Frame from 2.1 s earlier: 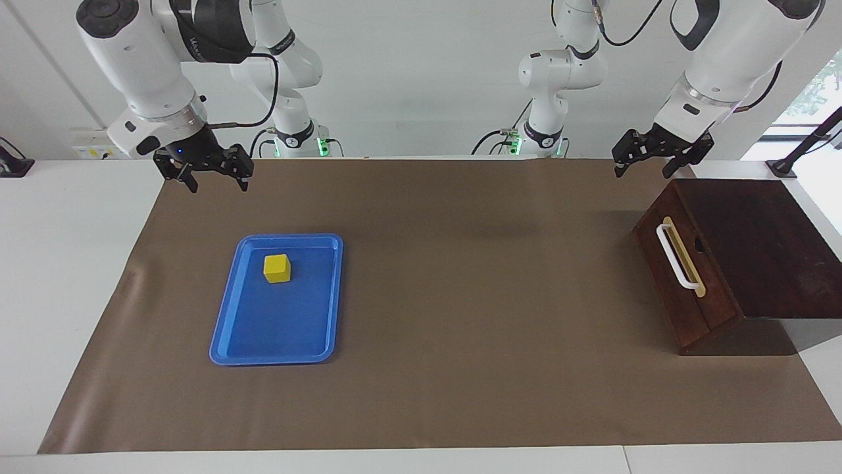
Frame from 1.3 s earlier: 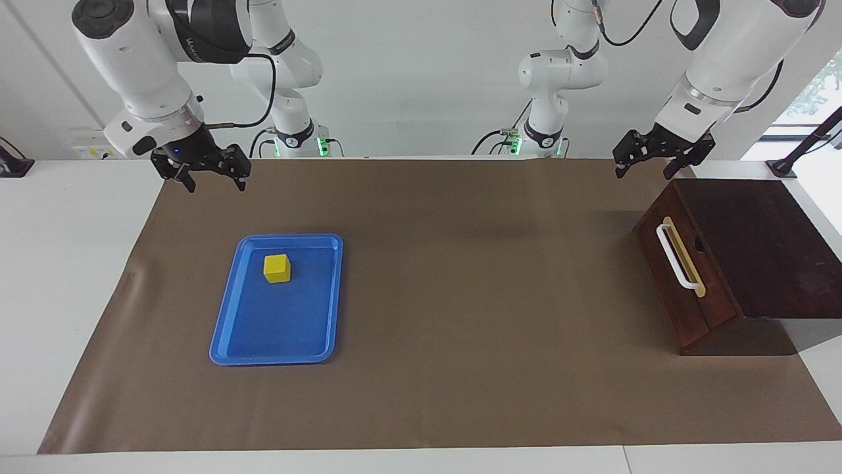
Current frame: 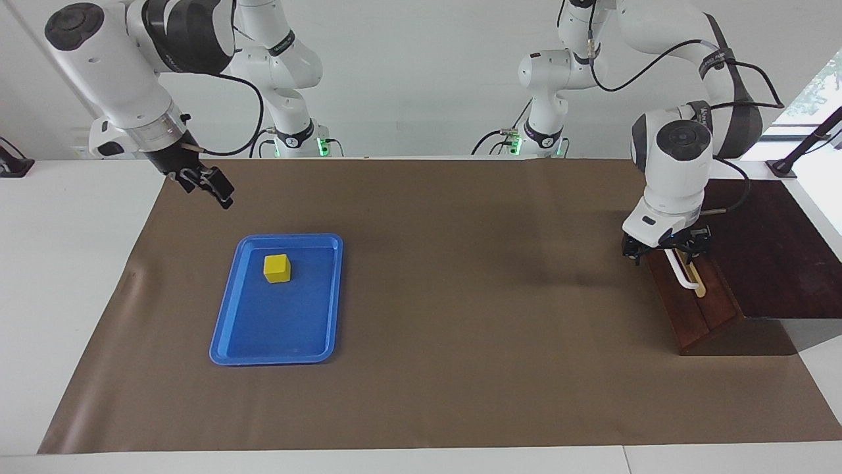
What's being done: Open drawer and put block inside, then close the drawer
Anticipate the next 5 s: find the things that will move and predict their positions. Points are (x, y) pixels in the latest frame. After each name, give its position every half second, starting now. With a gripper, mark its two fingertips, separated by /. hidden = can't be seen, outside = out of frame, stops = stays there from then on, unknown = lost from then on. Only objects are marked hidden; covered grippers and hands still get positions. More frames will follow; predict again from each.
wooden drawer with white handle: (737, 261) (737, 261) (737, 261) (737, 261) (725, 261) (699, 262) (680, 262) (669, 262) stops
robot's left gripper: (640, 262)/(686, 260) (637, 266)/(681, 264) (639, 266)/(683, 263) (638, 267)/(681, 264) (626, 273)/(669, 268) (593, 275)/(635, 270) (578, 274)/(619, 269) (564, 271)/(604, 266) (568, 264)/(610, 256) (575, 252)/(616, 239) (599, 240)/(623, 215)
robot's right gripper: (192, 190)/(227, 205) (219, 212)/(223, 243) (235, 227)/(222, 265) (251, 234)/(243, 270) (256, 248)/(251, 282) (263, 254)/(258, 287) (272, 257)/(268, 289) (276, 257)/(273, 289) (277, 258)/(274, 287) (279, 264)/(277, 282) (272, 261)/(270, 280)

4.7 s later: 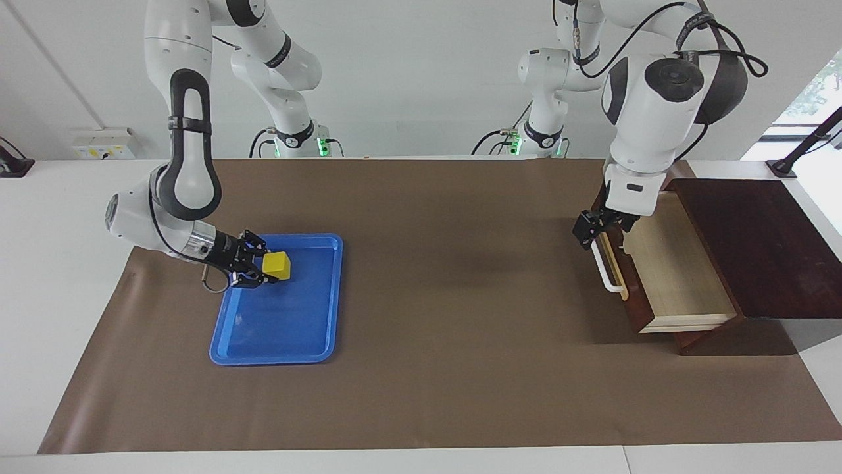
yellow block: (276, 266) (282, 261) (350, 249) (427, 234) (438, 234) (450, 233) (451, 233) (451, 233) (451, 233) (453, 232) (506, 220)
robot's left gripper: (586, 247)/(623, 230) (600, 241)/(614, 211) (599, 242)/(586, 207) (553, 237)/(535, 203) (491, 240)/(476, 206) (473, 238)/(460, 204) (461, 241)/(448, 209) (458, 243)/(447, 211) (459, 242)/(452, 220) (460, 241)/(453, 221) (496, 234)/(487, 214)
robot's right gripper: (278, 262)/(277, 281) (285, 258)/(283, 278) (350, 245)/(350, 266) (425, 231)/(425, 251) (447, 227)/(449, 247) (448, 229)/(449, 249) (448, 229)/(449, 249) (448, 230)/(449, 249) (448, 229)/(450, 248) (447, 229)/(448, 250) (405, 227)/(401, 264)

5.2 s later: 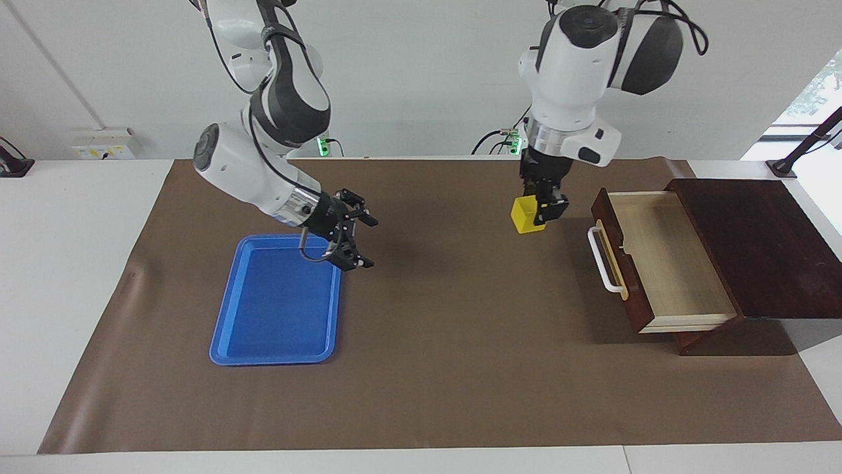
yellow block: (529, 215) (626, 212) (677, 236) (666, 248) (658, 250) (653, 251) (653, 252) (653, 252) (653, 252) (661, 252) hidden
wooden drawer with white handle: (667, 262) (667, 262) (667, 262) (667, 262) (667, 262) (667, 262) (667, 262) (667, 262) (667, 262) (674, 262) (718, 261)
robot's left gripper: (539, 223)/(528, 203) (639, 221)/(630, 199) (695, 246)/(685, 224) (676, 260)/(667, 239) (664, 261)/(656, 240) (662, 261)/(654, 241) (675, 258)/(659, 224) (609, 259)/(597, 224) (617, 267)/(604, 233) (631, 268)/(619, 234) (670, 265)/(655, 232)
robot's right gripper: (375, 227)/(371, 264) (290, 220)/(292, 254) (240, 192)/(262, 215) (209, 170)/(246, 180) (193, 173)/(237, 176) stops

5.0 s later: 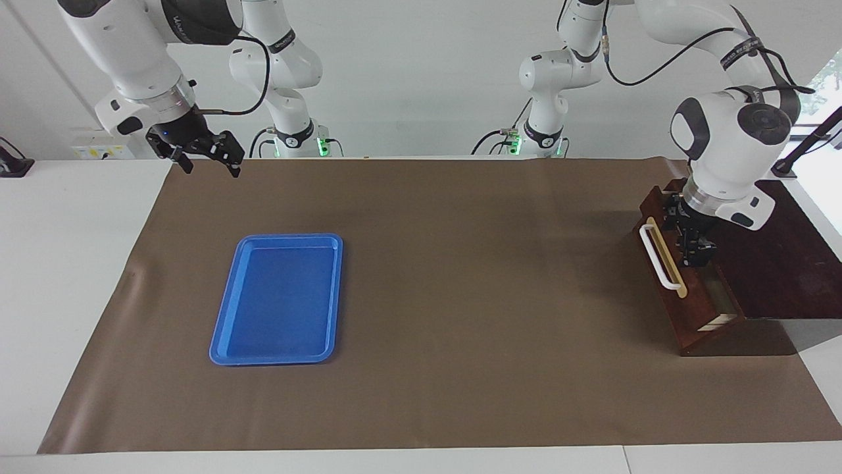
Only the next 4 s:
robot's left gripper: (676, 265)/(661, 231) (702, 262)/(686, 229) (706, 252)/(691, 217) (671, 206)/(688, 177) (631, 188)/(668, 177) (636, 175)/(676, 171) (635, 175)/(676, 172) (627, 175)/(669, 173) (627, 178)/(669, 176)

